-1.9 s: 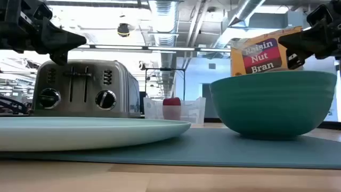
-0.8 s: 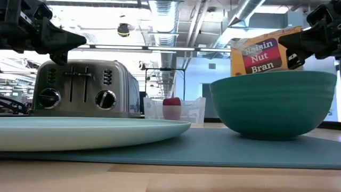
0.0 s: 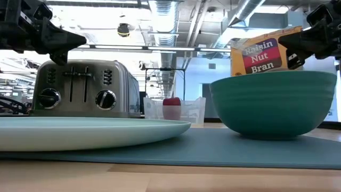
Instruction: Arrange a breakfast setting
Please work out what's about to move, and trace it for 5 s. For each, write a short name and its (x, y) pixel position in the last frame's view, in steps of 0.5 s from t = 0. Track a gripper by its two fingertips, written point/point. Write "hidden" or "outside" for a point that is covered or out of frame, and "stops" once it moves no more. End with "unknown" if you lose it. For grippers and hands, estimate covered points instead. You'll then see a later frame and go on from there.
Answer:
pale green plate: (61, 132) (61, 132) (61, 132) (61, 132) (61, 132) (61, 132) (66, 131) (78, 130) (88, 129) stops
robot's left gripper: (85, 42)/(85, 42) (85, 42)/(85, 42) (85, 29)/(85, 29) (96, 13)/(96, 13) (133, 2)/(133, 2) (165, 25)/(166, 23) (103, 114)/(98, 111) (115, 127)/(112, 129) (167, 86)/(168, 84) (202, 59)/(208, 51) (214, 64)/(222, 57)

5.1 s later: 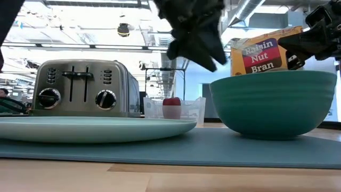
teal bowl: (273, 103) (273, 103) (262, 92) (246, 103) (243, 106) stops
robot's left gripper: (215, 71)/(224, 66) (217, 102)/(226, 100) (228, 103)/(228, 103) (220, 98)/(220, 98) (219, 98)/(219, 98) (218, 98)/(222, 98) (217, 64)/(218, 63) (198, 47)/(199, 44) (178, 48)/(180, 45) stops
robot's right gripper: (280, 44)/(279, 45) (279, 50)/(278, 50) (279, 52)/(278, 53) (279, 46)/(278, 47) (279, 48)/(278, 49) (279, 47)/(278, 48) (283, 30)/(273, 40) (283, 1)/(278, 17) outside/(292, 5) (298, 24)/(302, 31) (297, 33)/(301, 39)

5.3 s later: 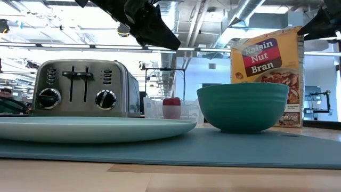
Raisin Nut Bran cereal box: (267, 79) (267, 79) (267, 79) (264, 79) (254, 80) (245, 69) (239, 49) (233, 29) (225, 7) (208, 1) (192, 0)
robot's left gripper: (178, 48)/(180, 46) (179, 48)/(180, 46) (179, 48)/(180, 46) (179, 48)/(180, 46) (178, 49)/(180, 46) (178, 49)/(180, 46) (178, 49)/(180, 46) (181, 47)/(187, 38) (184, 42)/(187, 26) (157, 29)/(159, 6) (158, 2)/outside
robot's right gripper: (296, 34)/(302, 39) (289, 36)/(297, 38) (285, 41)/(293, 41) (274, 45)/(280, 44) (260, 61)/(266, 60) (256, 64)/(257, 63) (255, 46)/(255, 46) (255, 12)/(255, 12) outside outside outside

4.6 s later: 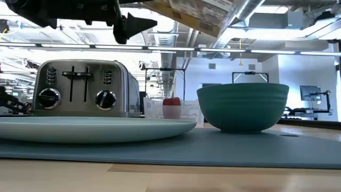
Raisin Nut Bran cereal box: (204, 0) (189, 0) (187, 0) (185, 0) (181, 0) (173, 3) (169, 7) (170, 9) (172, 10) (174, 11) (173, 18)
robot's left gripper: (158, 22)/outside outside outside outside outside (121, 0)/outside (107, 10)/outside outside outside outside outside

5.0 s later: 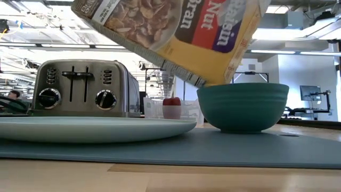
Raisin Nut Bran cereal box: (173, 18) (185, 18) (197, 10) (192, 28) (193, 24) (192, 24) (191, 23) (192, 20) (191, 21) (193, 14) (190, 21)

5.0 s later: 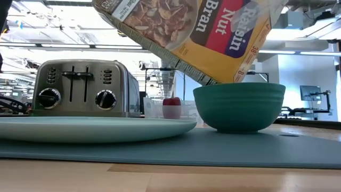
Raisin Nut Bran cereal box: (190, 21) (191, 19) (192, 18) (192, 17) (191, 18) (193, 14) (193, 14) (189, 21) (190, 21) (190, 19) (191, 17)

